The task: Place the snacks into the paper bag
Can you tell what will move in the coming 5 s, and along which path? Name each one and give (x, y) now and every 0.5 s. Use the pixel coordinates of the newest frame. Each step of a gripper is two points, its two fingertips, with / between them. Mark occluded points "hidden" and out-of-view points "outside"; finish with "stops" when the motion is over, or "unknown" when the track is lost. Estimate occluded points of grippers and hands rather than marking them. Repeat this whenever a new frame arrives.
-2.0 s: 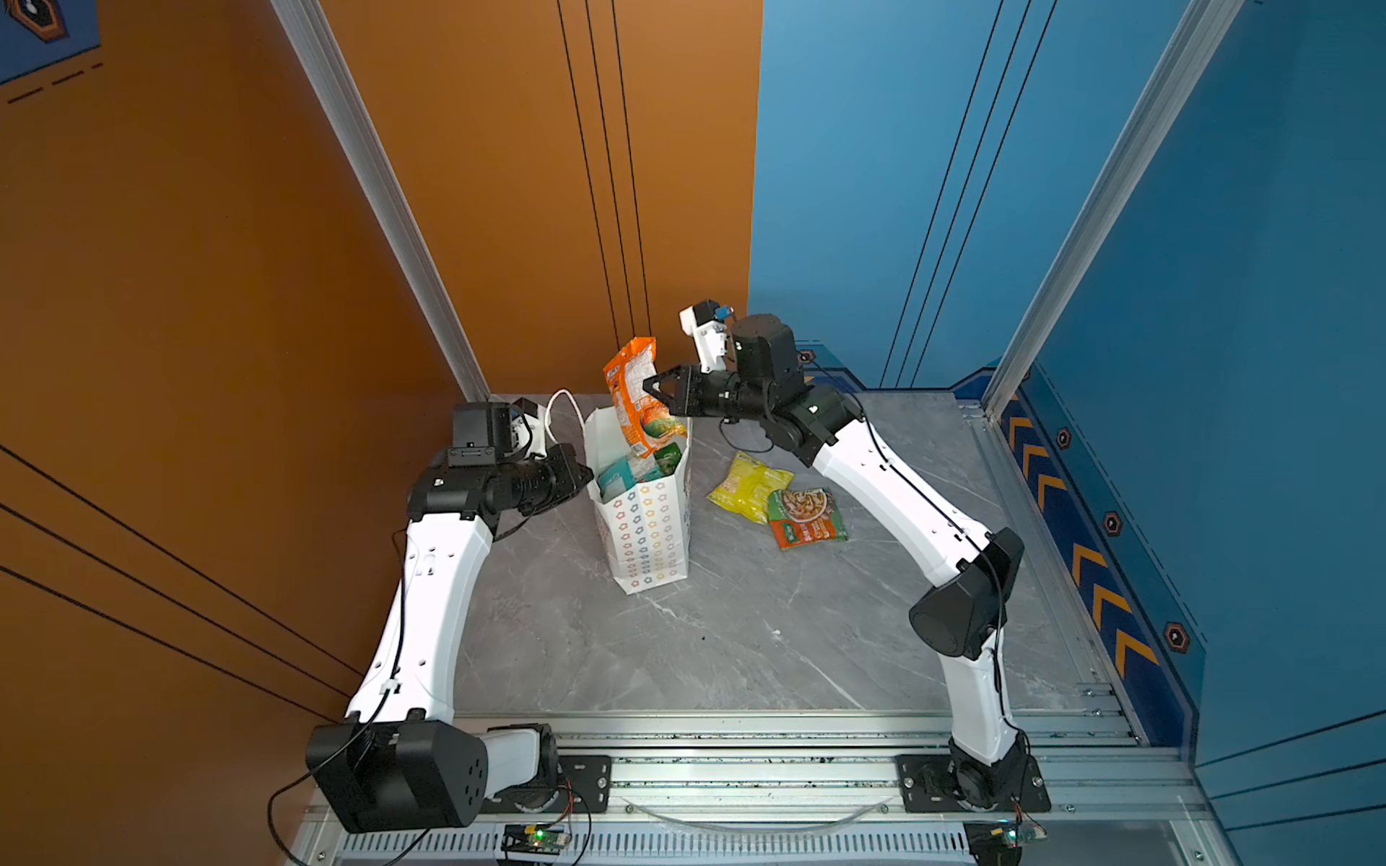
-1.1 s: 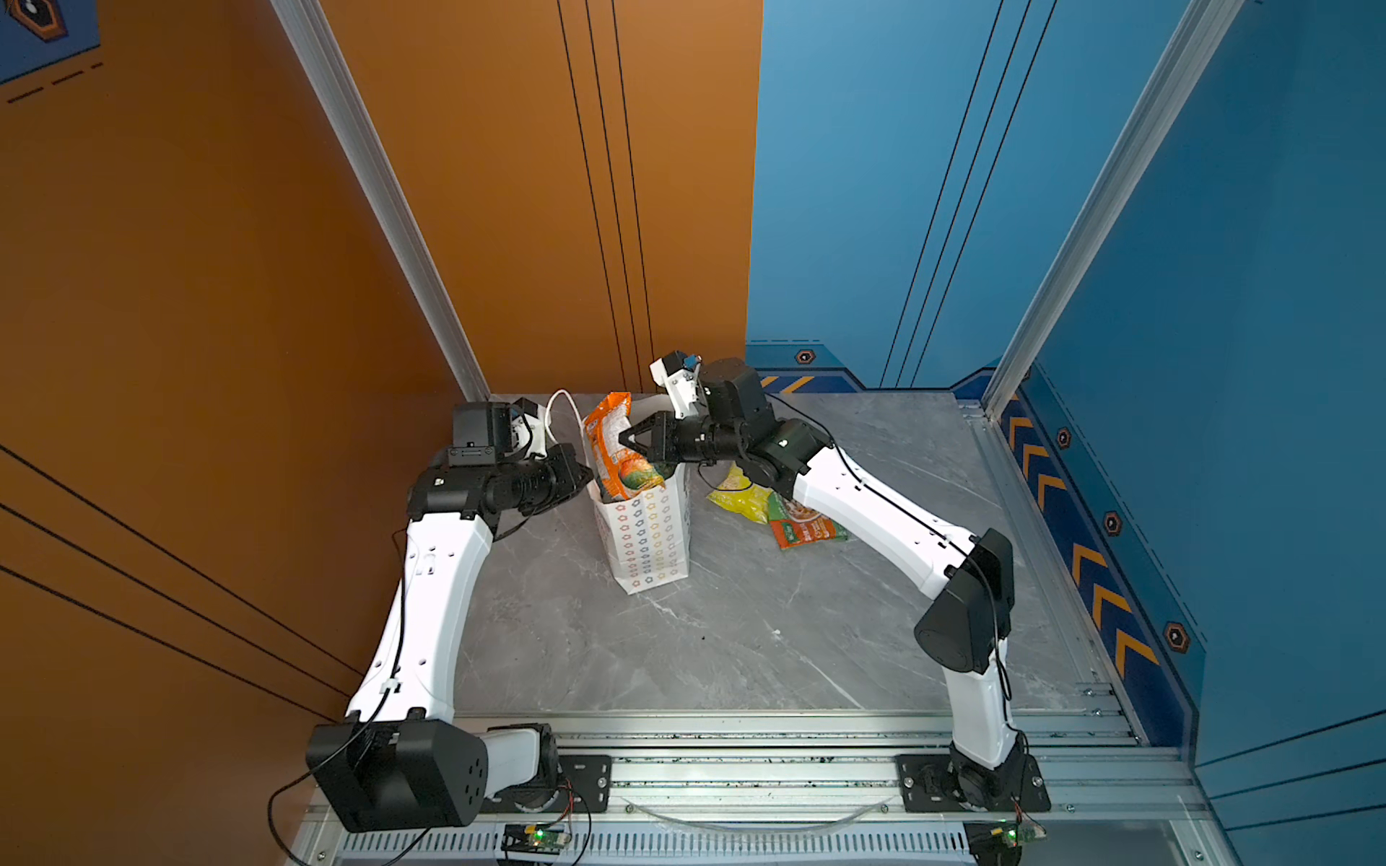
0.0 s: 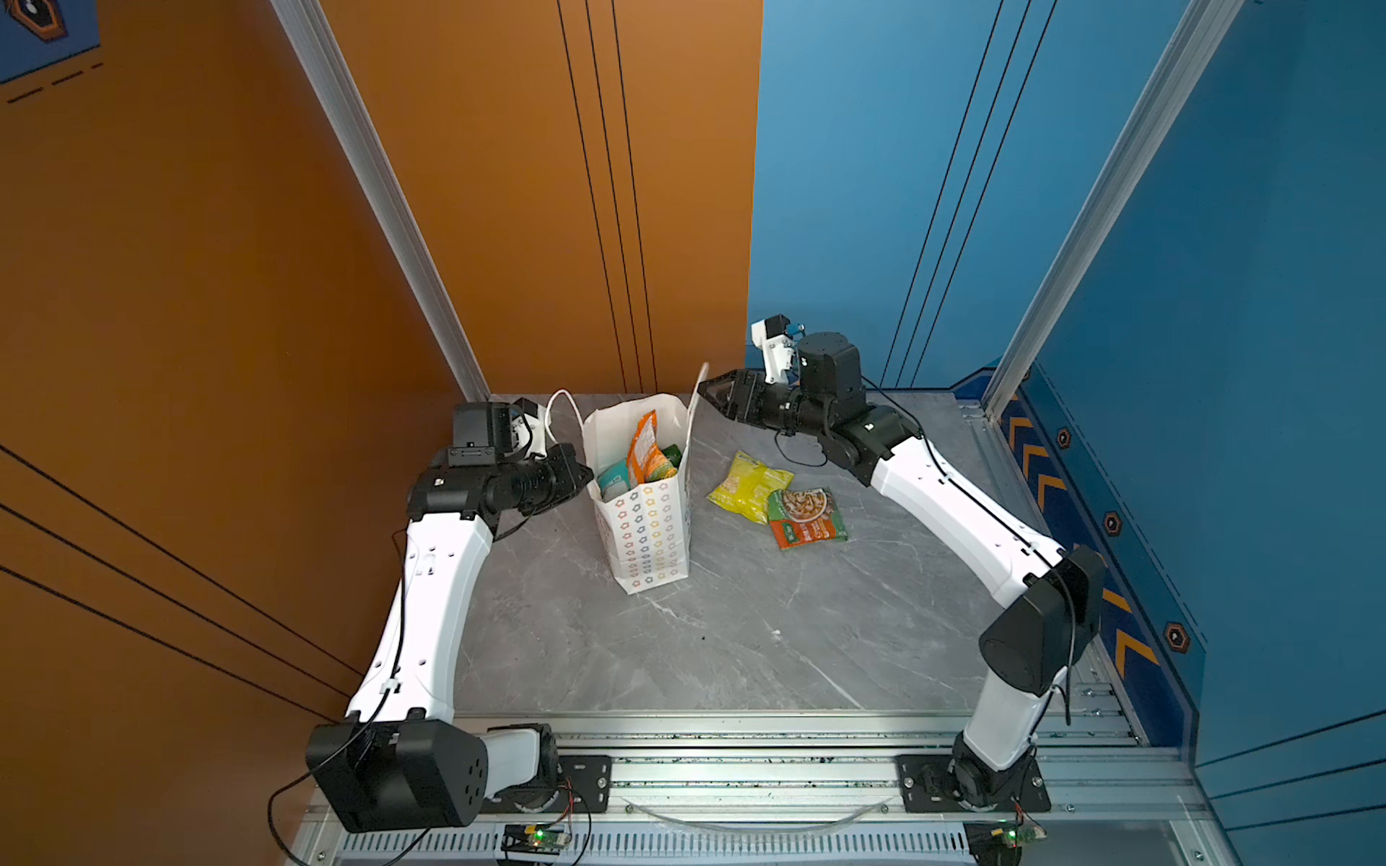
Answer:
green and orange snack packet: (806, 517) (806, 517) (806, 517) (806, 517) (806, 517) (806, 517) (806, 517) (793, 519) (771, 530) (767, 533) (741, 543)
robot's right gripper: (699, 389)/(716, 395) (653, 436)/(671, 430) (640, 454)/(657, 446) (648, 446)/(666, 438) (681, 422)/(706, 414) (807, 459)/(841, 468) (831, 499)/(861, 513) (805, 511)/(832, 524) (781, 526)/(809, 536) (790, 522)/(818, 527) (767, 545)/(792, 548)

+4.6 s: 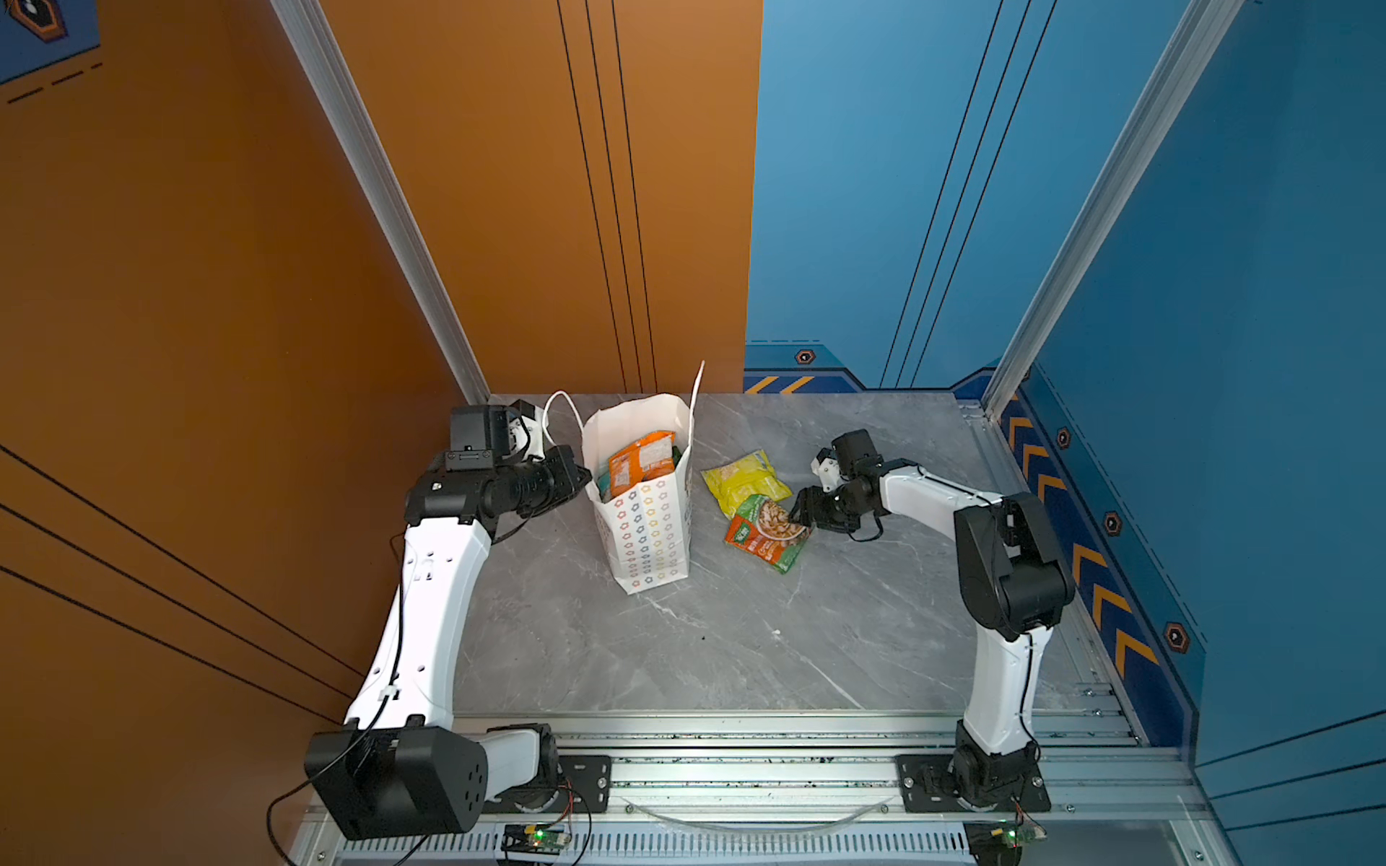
green and orange snack packet: (767, 533) (734, 546) (725, 550) (725, 550) (723, 549) (718, 548) (733, 476) (733, 401) (709, 359) (661, 377) (627, 412)
robot's right gripper: (789, 520)/(816, 525) (757, 557)/(783, 559) (758, 547)/(783, 550) (743, 540)/(766, 544) (719, 534)/(737, 541) (728, 536)/(729, 537) (746, 462)/(746, 462) (755, 381)/(756, 382) (727, 356)/(728, 356) (663, 363)/(664, 363) (639, 396)/(640, 396)

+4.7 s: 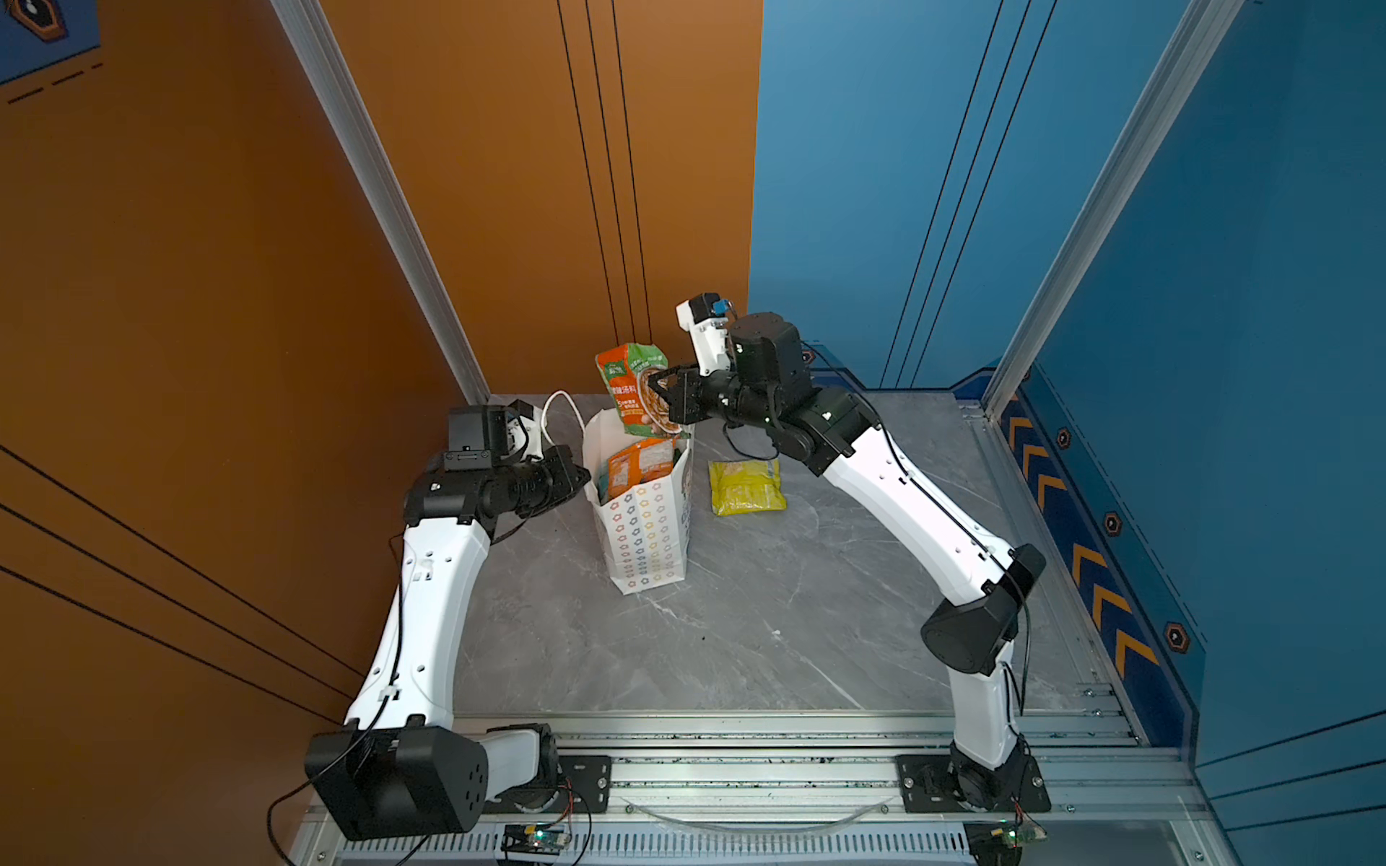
green and orange snack packet: (639, 390) (619, 427) (625, 446) (629, 464) (621, 469) stops
yellow snack packet: (747, 485) (747, 485) (747, 485) (747, 485) (747, 485) (747, 485) (747, 485) (747, 485) (745, 482) (740, 478) (750, 449)
robot's right gripper: (651, 381)/(652, 380) (629, 413)/(629, 413) (625, 427)/(626, 427) (643, 427)/(663, 429) (683, 401)/(705, 403) (766, 438)/(798, 446) (780, 486)/(807, 501) (776, 489)/(797, 506) (767, 481)/(782, 496) (772, 490)/(772, 490) (771, 450)/(772, 450)

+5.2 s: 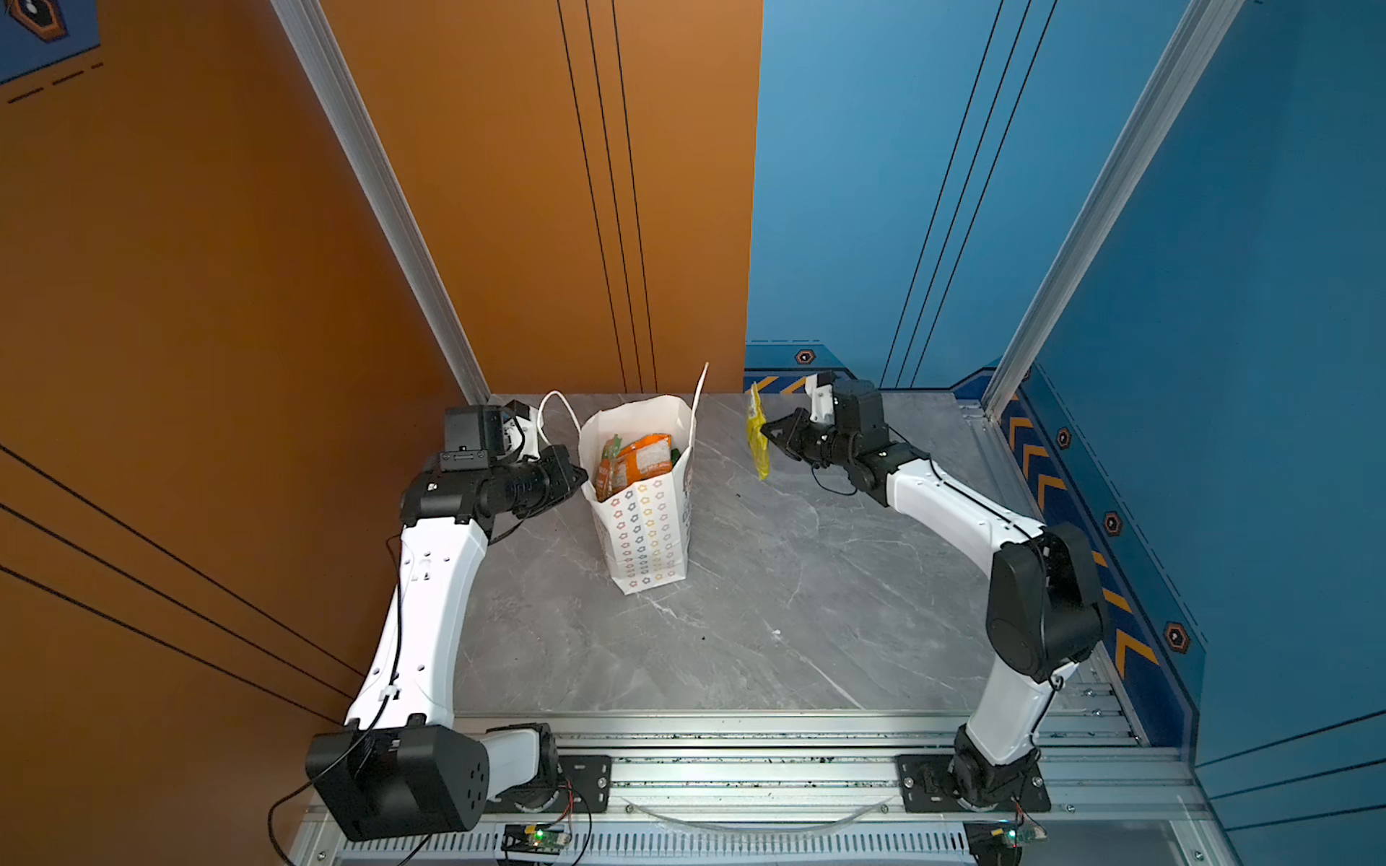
yellow snack packet: (758, 431) (741, 366) (720, 317) (658, 345) (638, 385) (654, 414) (661, 419) (660, 429) (645, 435) (638, 443) (639, 448)
robot's right gripper: (762, 428)/(763, 428) (750, 372)/(751, 372) (737, 315)/(738, 315) (674, 334)/(674, 334) (656, 410)/(657, 410) (669, 420)/(670, 420) (687, 431)/(688, 431) (689, 438)/(690, 438) (674, 440)/(675, 440) (659, 451)/(660, 451) (661, 442)/(681, 438)

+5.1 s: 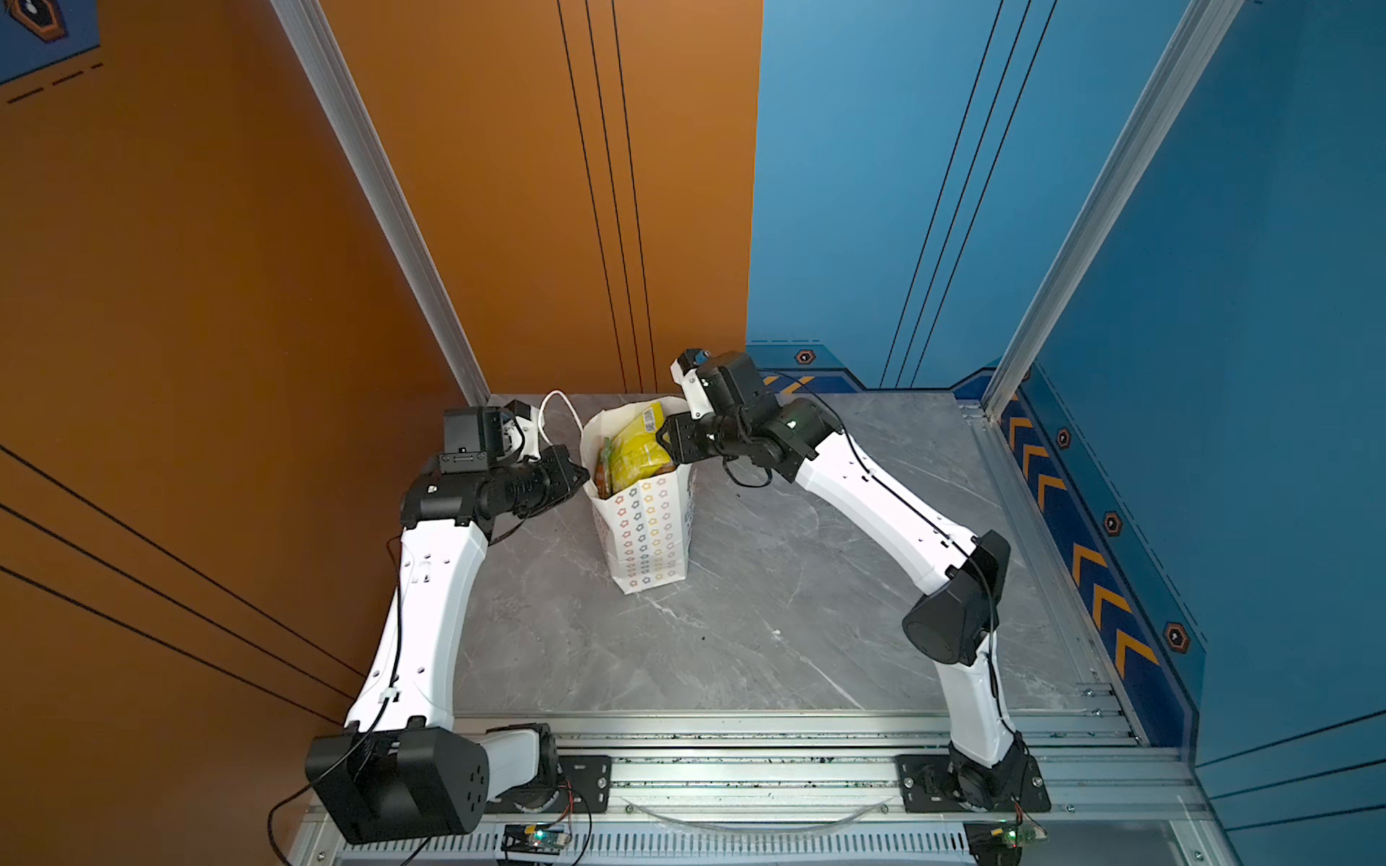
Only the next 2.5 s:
robot's left gripper: (588, 472)/(588, 472) (570, 481)/(609, 460) (555, 478)/(599, 461) (491, 537)/(545, 524) (493, 572)/(537, 542) (499, 566)/(552, 548)
robot's right gripper: (659, 436)/(682, 431) (681, 427)/(728, 416) (755, 424)/(805, 419) (835, 481)/(889, 481) (896, 513)/(956, 522) (909, 524)/(965, 533)

